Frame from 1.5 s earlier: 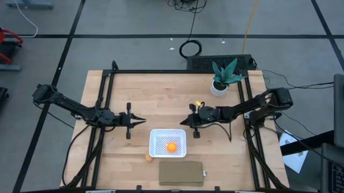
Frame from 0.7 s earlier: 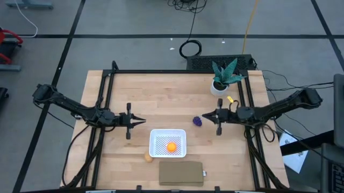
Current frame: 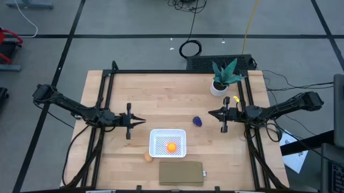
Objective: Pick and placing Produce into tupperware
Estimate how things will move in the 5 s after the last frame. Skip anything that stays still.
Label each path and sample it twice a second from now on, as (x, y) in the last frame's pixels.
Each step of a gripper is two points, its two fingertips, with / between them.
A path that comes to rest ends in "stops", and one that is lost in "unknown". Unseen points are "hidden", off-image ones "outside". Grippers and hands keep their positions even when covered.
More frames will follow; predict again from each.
robot's left gripper: (146, 121)/(146, 122) (146, 121)/(146, 122) (142, 135)/(142, 136) (138, 145)/(137, 146) (141, 152)/(140, 154) (142, 153)/(136, 164) (143, 148)/(138, 162) (145, 148)/(140, 163) (148, 147)/(143, 161) stops

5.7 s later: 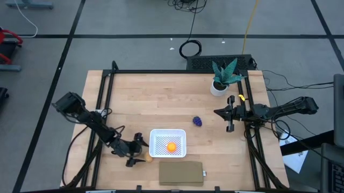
brown egg: (149, 157) (149, 157) (149, 157) (149, 157) (146, 155) (141, 153) (138, 144) (139, 139) (143, 133) (158, 136) hidden
robot's left gripper: (150, 148)/(146, 162) (153, 150)/(149, 164) (153, 150)/(149, 165) (152, 151)/(149, 163) (149, 156)/(146, 163) (145, 153)/(142, 160) (142, 141)/(139, 149) (144, 137)/(141, 144) (147, 131)/(146, 139) (161, 133)/(159, 141) (167, 137)/(164, 143)

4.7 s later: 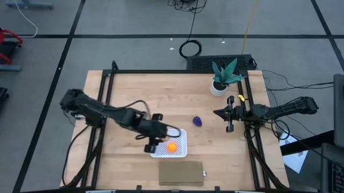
robot's left gripper: (165, 134)/(164, 141) (166, 138)/(162, 144) (169, 137)/(165, 142) (170, 135)/(167, 141) (167, 134)/(165, 140) (167, 134)/(165, 141) (167, 137)/(164, 143) (167, 138)/(163, 144) (167, 139)/(163, 144) (167, 139)/(164, 145) (168, 141)/(163, 148)

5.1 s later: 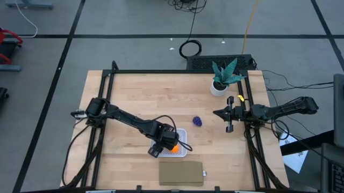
robot's left gripper: (168, 140)/(163, 148) (168, 135)/(164, 142) (167, 135)/(166, 135) (166, 115)/(166, 115) (153, 117)/(153, 117) (147, 114)/(147, 114) (135, 118)/(135, 118) (135, 111)/(135, 111) (134, 120)/(134, 120) stops

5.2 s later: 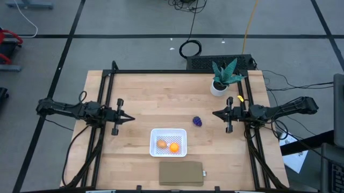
robot's right gripper: (213, 113)/(213, 113) (213, 113)/(213, 113) (214, 111)/(214, 111) (214, 112)/(214, 112) (211, 112)/(211, 112) (202, 112)/(202, 112) (194, 115)/(194, 115) (193, 115)/(193, 115) (196, 117)/(198, 113) (196, 120)/(201, 111) (194, 125)/(199, 115)

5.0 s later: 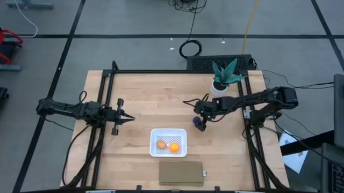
purple grape bunch: (197, 121) (197, 121) (197, 121) (197, 120) (196, 119) (196, 118) (198, 121) (203, 118) (206, 119) (201, 123) (189, 127)
robot's right gripper: (194, 125)/(199, 115) (193, 126)/(198, 117) (193, 125)/(198, 116) (193, 122)/(196, 117) (193, 120)/(195, 115) (192, 122)/(193, 116) (196, 125)/(196, 118) (199, 123)/(199, 115) (204, 123)/(204, 115) (199, 127)/(197, 119) (184, 132)/(183, 125)

